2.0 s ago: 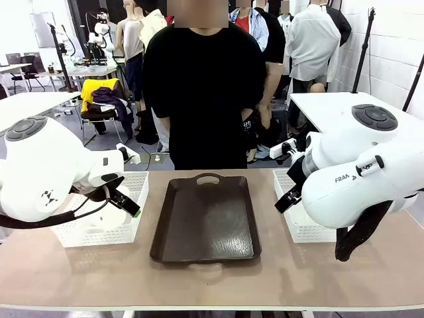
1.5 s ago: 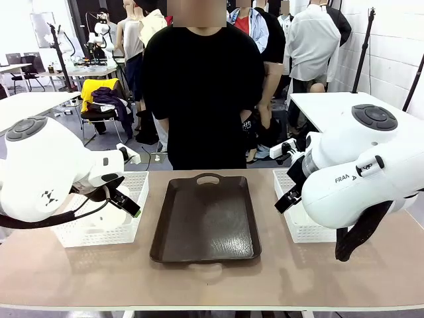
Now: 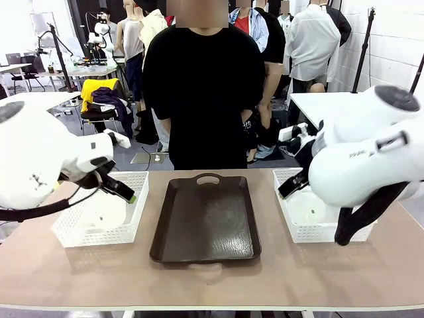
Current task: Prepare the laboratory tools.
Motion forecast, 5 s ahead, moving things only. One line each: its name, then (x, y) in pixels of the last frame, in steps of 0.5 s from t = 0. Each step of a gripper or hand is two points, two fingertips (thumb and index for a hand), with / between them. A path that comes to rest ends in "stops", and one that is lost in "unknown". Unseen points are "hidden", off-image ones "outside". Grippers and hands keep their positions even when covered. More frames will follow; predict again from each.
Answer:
hand on the left: outside outside outside outside outside (187, 170)/(184, 178) (196, 170)/(192, 179) (199, 170)/(196, 180) (198, 171)/(195, 180) stops
hand on the right: outside outside outside outside outside (282, 166)/(290, 170) (291, 148)/(294, 155) (293, 152)/(301, 168) (292, 151)/(300, 167) (291, 150)/(299, 166) (290, 148)/(298, 164)
robot's left gripper: (132, 200)/(110, 189) (118, 176)/(99, 179) (99, 159)/(93, 175) (97, 163)/(99, 181) stops
robot's right gripper: (307, 182)/(283, 194) (329, 164)/(305, 166) (341, 162)/(325, 147) (333, 165)/(332, 141) (332, 167)/(332, 144) (333, 167)/(332, 144) (333, 167)/(332, 144) (333, 167)/(332, 144) (333, 167)/(332, 144) (338, 156)/(327, 137) (340, 157)/(312, 146)

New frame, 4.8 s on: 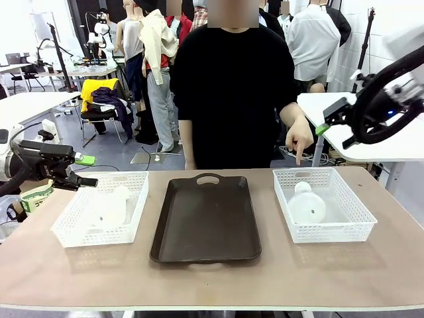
hand on the right: (290, 149)/(298, 165) (290, 146)/(299, 162) (290, 146)/(299, 161) (291, 146)/(299, 161) (291, 145)/(299, 159) (282, 155)/(289, 164) (272, 168)/(278, 174) (271, 170)/(276, 177) stops
robot's right gripper: (343, 146)/(319, 132) (337, 169)/(307, 161) (332, 174)/(303, 166) (333, 170)/(303, 163) (324, 181)/(295, 176) (323, 185)/(295, 180) (322, 191)/(295, 184) (317, 193)/(290, 187) (315, 195)/(292, 190) (316, 195)/(300, 192) (317, 195)/(302, 192)

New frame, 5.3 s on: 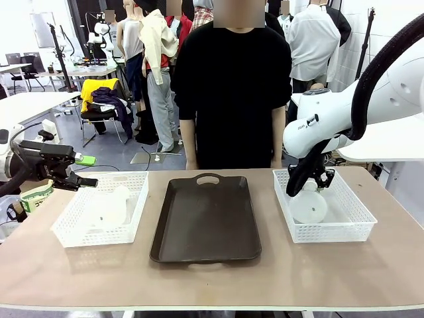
translucent white conical flask: (309, 204) (309, 204) (309, 204) (309, 203) (314, 197) (330, 185) (334, 183) (330, 188) (324, 188) (315, 180) (306, 173)
hand on the left: (197, 172)/(193, 181) (197, 172)/(193, 181) (196, 172)/(192, 181) (196, 172)/(192, 181) (196, 171)/(191, 181) (197, 169)/(191, 179) (198, 166)/(192, 176) (199, 162)/(195, 173) (200, 159)/(197, 171) stops
robot's right gripper: (317, 195)/(302, 192) (317, 195)/(302, 192) (317, 195)/(302, 192) (317, 195)/(302, 192) (320, 188)/(303, 185) (334, 171)/(316, 167) (332, 163)/(312, 160) (317, 170)/(299, 168) (318, 170)/(299, 168) (318, 170)/(299, 168) (299, 161)/(281, 160)

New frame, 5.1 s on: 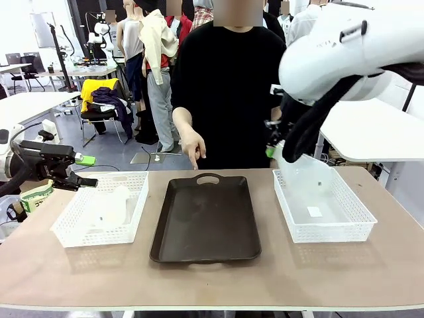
translucent white conical flask: (304, 172) (275, 179) (245, 185) (233, 190) (230, 192) stops
hand on the left: (199, 158)/(196, 170) (188, 155)/(183, 163) (178, 153)/(170, 156) (169, 128)/(158, 111) (175, 108)/(158, 80) (180, 104)/(159, 76) (180, 106)/(161, 79) (174, 116)/(162, 84) (163, 134)/(147, 121) (163, 141)/(136, 148) (167, 142)/(137, 155)
robot's right gripper: (290, 157)/(272, 156) (250, 155)/(234, 157) (219, 171)/(204, 174) (210, 177)/(196, 182) stops

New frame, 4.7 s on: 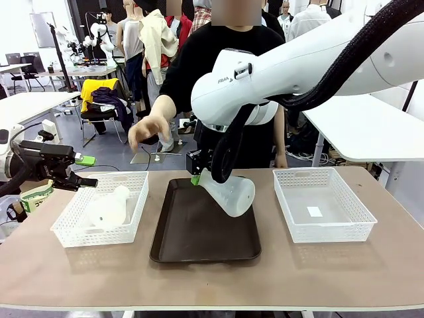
translucent white conical flask: (230, 192) (230, 192) (230, 193) (225, 185) (217, 172) (212, 168) (210, 170) (208, 172) (207, 173) (206, 173) (208, 178)
hand on the left: (167, 140)/(134, 151) (166, 143)/(138, 158) (166, 146)/(142, 165) (173, 151)/(156, 167) (186, 158)/(177, 166) (187, 163)/(181, 169) (180, 167)/(174, 175) (176, 170)/(170, 178) outside outside outside
hand on the right: (275, 167)/(281, 175) (275, 167)/(281, 174) (274, 166)/(280, 174) (271, 167)/(277, 174) (266, 168)/(271, 175) (261, 169)/(266, 176) (256, 169)/(260, 177) (253, 170)/(257, 177) outside outside outside
robot's right gripper: (209, 179)/(195, 183) (209, 179)/(195, 183) (209, 179)/(195, 183) (208, 179)/(194, 183) (199, 156)/(187, 160) (178, 144)/(173, 147) (186, 147)/(188, 150) (183, 149)/(185, 152) (184, 158)/(188, 164) (192, 150)/(193, 158) (198, 154)/(199, 163)

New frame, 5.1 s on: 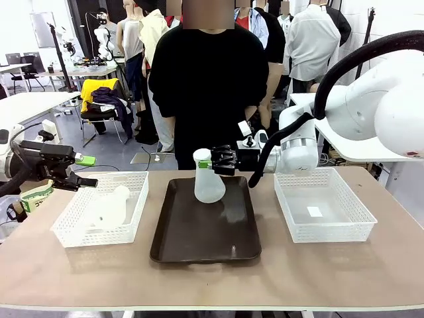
robot's right gripper: (198, 155)/(199, 163) (200, 156)/(199, 164) (204, 155)/(203, 165) (207, 151)/(207, 161) (208, 149)/(207, 158) (207, 149)/(207, 158) (212, 148)/(211, 158) (227, 143)/(223, 154) (258, 143)/(249, 159) (277, 152)/(265, 166) (286, 154)/(273, 167)

